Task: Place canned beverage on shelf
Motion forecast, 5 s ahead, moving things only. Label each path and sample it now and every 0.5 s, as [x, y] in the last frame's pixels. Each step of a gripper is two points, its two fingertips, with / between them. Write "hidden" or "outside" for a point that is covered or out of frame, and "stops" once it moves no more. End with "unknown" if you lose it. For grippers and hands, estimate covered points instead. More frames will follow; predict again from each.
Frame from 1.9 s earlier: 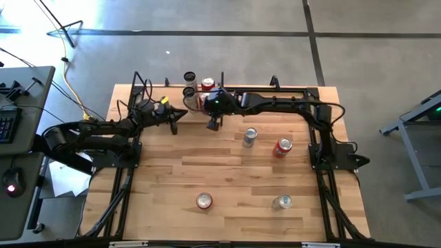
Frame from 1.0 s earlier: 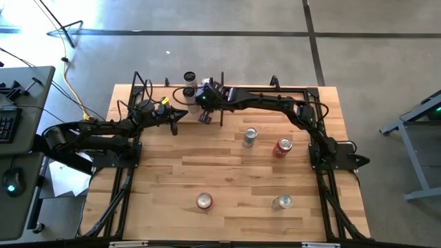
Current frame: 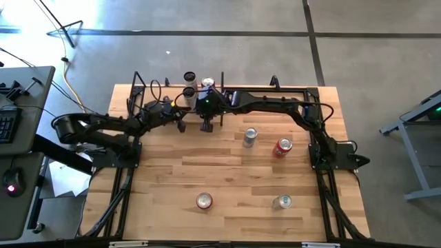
robot's left gripper: [191, 108]/[191, 108] [193, 104]/[193, 104] [191, 106]/[191, 106] [191, 107]/[191, 107] [193, 110]/[193, 110] [194, 111]/[194, 111] [193, 110]/[193, 110] [198, 124]/[198, 124] stops
robot's right gripper: [197, 114]/[197, 114] [197, 114]/[197, 114] [197, 120]/[197, 120] [205, 123]/[205, 123] [222, 124]/[222, 124] [226, 123]/[226, 123] [225, 111]/[225, 111] [239, 124]/[239, 120] [252, 139]/[254, 126] [252, 138]/[250, 125] [251, 141]/[248, 129]

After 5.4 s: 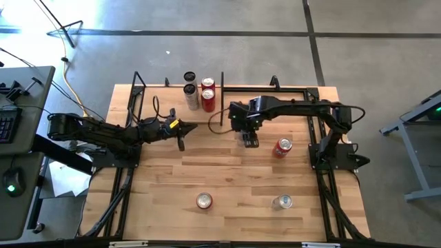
slim silver and blue can: [243, 137] hidden hidden hidden hidden [216, 140] [216, 140] [215, 139] [214, 138] [214, 137] [204, 127]
robot's left gripper: [198, 125]/[198, 125] [197, 127]/[197, 127] [197, 130]/[197, 130] [198, 135]/[198, 136] [197, 134]/[199, 142] [198, 127]/[201, 136] [199, 129]/[202, 139] [207, 129]/[210, 141] [215, 128]/[217, 140] [216, 128]/[217, 137] [205, 122]/[205, 132]
robot's right gripper: [245, 139]/[244, 129] [224, 138]/[224, 128] [218, 142]/[218, 133] [214, 142]/[213, 130] [211, 136]/[210, 127] [231, 132]/[231, 132] [224, 140]/[224, 140] [221, 138]/[221, 138] stops

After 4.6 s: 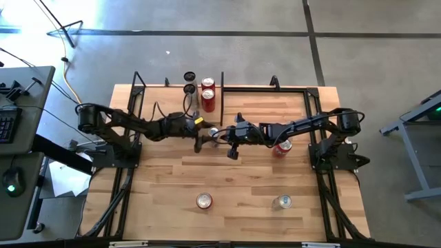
slim silver and blue can: [214, 137] [201, 125] [188, 112] [174, 100] [176, 96] stops
robot's left gripper: [216, 128]/[217, 137] [199, 120]/[199, 130] [179, 97]/[182, 106] [175, 91]/[178, 100] [177, 87]/[180, 95] [174, 82]/[180, 92] [165, 72]/[173, 81] [171, 84]/[175, 90] [166, 96]/[166, 96] [164, 90]/[164, 90] [167, 86]/[167, 86]

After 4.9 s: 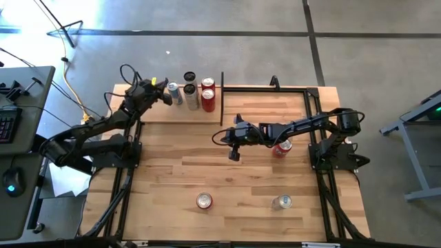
robot's left gripper: [166, 82]/[166, 82] [165, 87]/[165, 87] [169, 84]/[169, 84] [166, 83]/[166, 83] [173, 106]/[173, 106] [179, 103]/[179, 103] [180, 101]/[180, 101] [173, 97]/[173, 97] [169, 91]/[169, 91] [168, 85]/[168, 85] [172, 94]/[172, 94]

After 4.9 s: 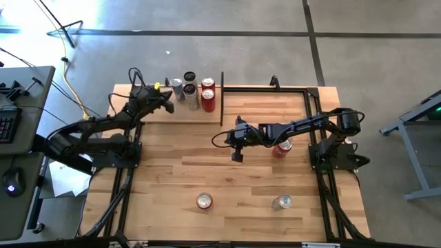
robot's left gripper: [172, 92]/[172, 92] [180, 99]/[180, 99] [184, 97]/[184, 97] [180, 93]/[180, 93] [180, 92]/[180, 92] [181, 98]/[181, 98] [186, 106]/[186, 106] [186, 107]/[186, 107] [187, 108]/[187, 108] stops
robot's right gripper: [225, 142]/[225, 142] [225, 142]/[225, 142] [225, 142]/[225, 142] [225, 142]/[225, 142] [225, 142]/[225, 142] [227, 142]/[227, 142] [241, 153]/[241, 152] [266, 184]/[270, 178] [283, 198]/[296, 194] [276, 203]/[291, 199] [273, 202]/[285, 198]

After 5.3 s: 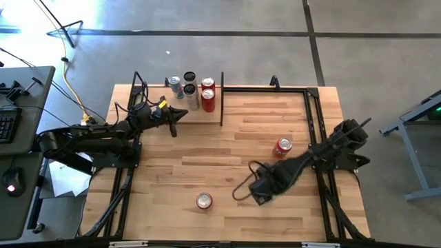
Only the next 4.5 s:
slim silver can: [267, 194] [236, 156] hidden hidden hidden hidden [223, 149] [213, 146] stops
robot's left gripper: [188, 111]/[188, 111] [190, 119]/[190, 119] [190, 122]/[190, 122] [190, 122]/[190, 122] [190, 123]/[190, 123] [190, 123]/[190, 123] [190, 123]/[190, 123] [190, 123]/[190, 123] [192, 131]/[192, 131] [196, 136]/[196, 143]
robot's right gripper: [267, 195]/[277, 190] [239, 157]/[241, 147] [228, 149]/[223, 140] [229, 154]/[224, 145] [225, 154]/[219, 141] [234, 154]/[234, 153] [229, 156]/[229, 156] [213, 138]/[213, 138] [225, 139]/[225, 139] [221, 143]/[221, 143]

